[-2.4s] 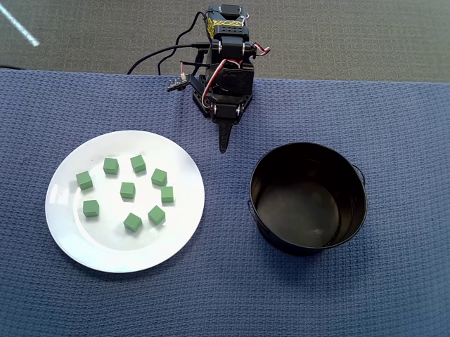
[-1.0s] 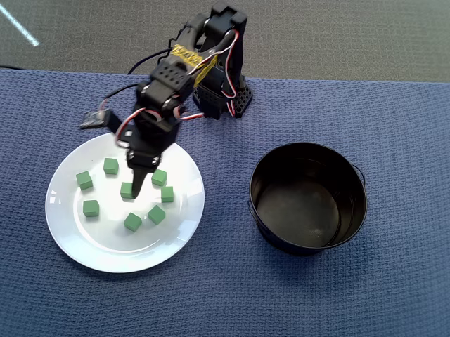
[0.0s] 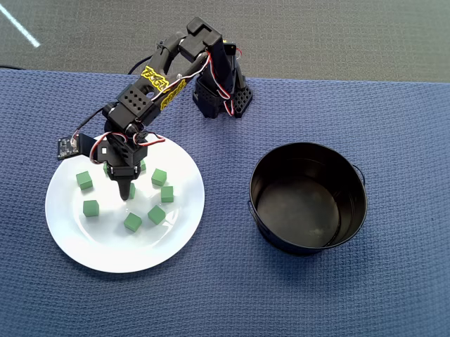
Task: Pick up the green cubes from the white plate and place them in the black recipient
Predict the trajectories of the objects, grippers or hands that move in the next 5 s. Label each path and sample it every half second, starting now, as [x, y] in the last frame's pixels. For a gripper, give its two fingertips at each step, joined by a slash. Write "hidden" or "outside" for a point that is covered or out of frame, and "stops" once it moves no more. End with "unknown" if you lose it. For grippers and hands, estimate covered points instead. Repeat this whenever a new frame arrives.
green cube: [127, 190] [127, 190] [129, 188] [201, 172] [266, 165] [294, 191] [294, 209] stops
gripper: [123, 180]/[123, 192] [122, 186]/[122, 193] [123, 185]/[122, 188] [160, 178]/[160, 180] [264, 163]/[265, 165] [286, 188]/[288, 191] [270, 185]/[274, 195] [151, 188]/[142, 194] [118, 197]/[108, 203] [122, 206]/[114, 215] [134, 217]/[127, 227]

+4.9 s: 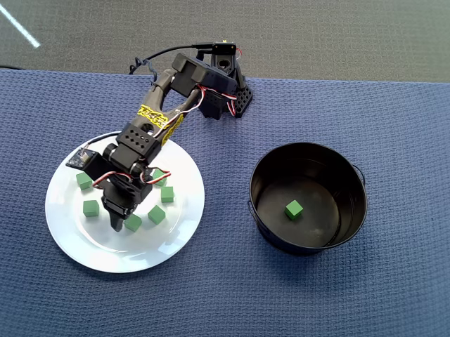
green cube: [133, 223] [134, 222] [131, 219] [145, 201] [243, 184] [275, 198] [278, 207] [278, 212] stops
gripper: [131, 214]/[124, 224] [138, 220]/[134, 226] [138, 220]/[136, 222] [139, 203]/[138, 204] [255, 182]/[255, 184] [285, 188]/[286, 191] [274, 186]/[276, 193] [179, 193]/[179, 193] [137, 201]/[135, 203] [159, 212]/[155, 215] [166, 214]/[161, 217]

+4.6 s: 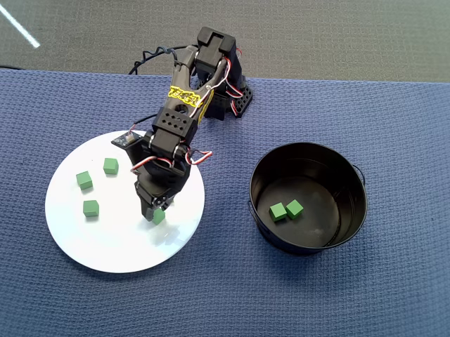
green cube: [157, 215] [157, 215] [158, 215] [152, 212] [187, 195] [272, 195] [292, 231] [296, 236] [298, 233] stops
gripper: [162, 213]/[158, 216] [166, 214]/[161, 217] [162, 213]/[157, 217] [161, 213]/[159, 215] [181, 193]/[179, 194] [283, 192]/[284, 194] [293, 199]/[295, 206] [252, 187]/[250, 193] [174, 194]/[171, 212] [173, 192]/[170, 214] [182, 183]/[180, 206]

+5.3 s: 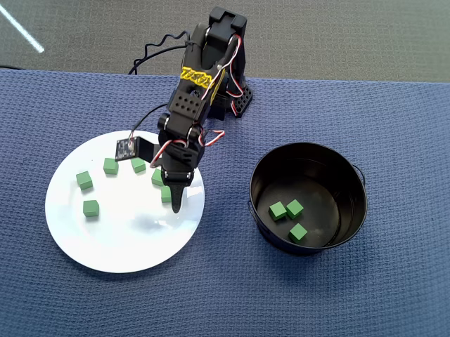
green cube: [167, 194] [167, 194] [167, 195] [169, 191] [172, 185] [241, 190] [297, 195] [297, 205] [297, 211] stops
gripper: [177, 183]/[177, 206] [165, 191]/[164, 213] [163, 193]/[163, 212] [162, 196]/[162, 198] [169, 182]/[168, 184] [248, 179]/[248, 181] [291, 191]/[292, 193] [292, 186]/[310, 213] [238, 182]/[243, 210] [166, 189]/[157, 218] [164, 176]/[151, 203]

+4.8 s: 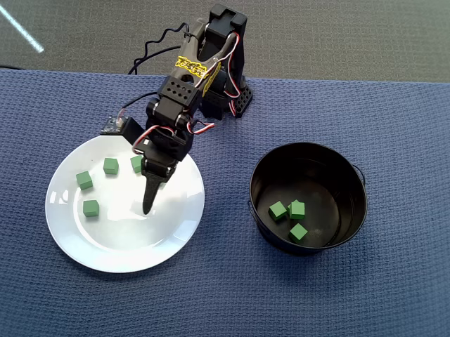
green cube: [297, 211] [297, 211] [297, 211] [297, 211] [297, 211] [297, 211] [297, 211] [297, 211] [297, 211] [287, 221] [287, 221]
green cube: [159, 178] [159, 178] [159, 178] [159, 178] [159, 178] [179, 178] [203, 178] [248, 187] [299, 197] [279, 231] [279, 232]
gripper: [162, 183]/[150, 211] [168, 172]/[155, 198] [162, 169]/[149, 194] [157, 174]/[145, 197] [155, 175]/[155, 177] [155, 170]/[154, 172] [186, 175]/[185, 176] [268, 189]/[268, 192] [293, 194]/[295, 199] [283, 193]/[297, 225] [174, 191]/[164, 221]

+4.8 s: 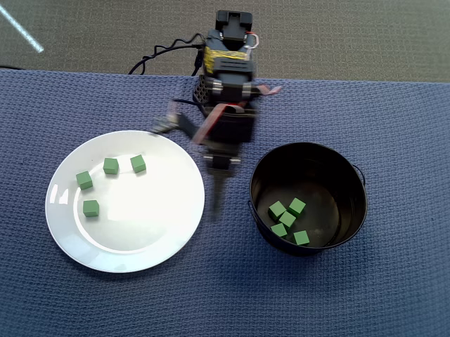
green cube: [138, 164] [138, 164] [138, 164] [138, 164] [138, 163] [138, 163] [138, 162] [163, 168] [207, 174] [283, 187] [307, 207]
gripper: [216, 193]/[213, 224] [166, 186]/[156, 218] [186, 163]/[188, 196] [155, 156]/[163, 187] [133, 155]/[144, 183] [130, 160]/[141, 185] [134, 160]/[134, 163] [137, 166]/[137, 168] [205, 174]/[205, 176] [282, 186]/[282, 189] [285, 186]/[297, 211]

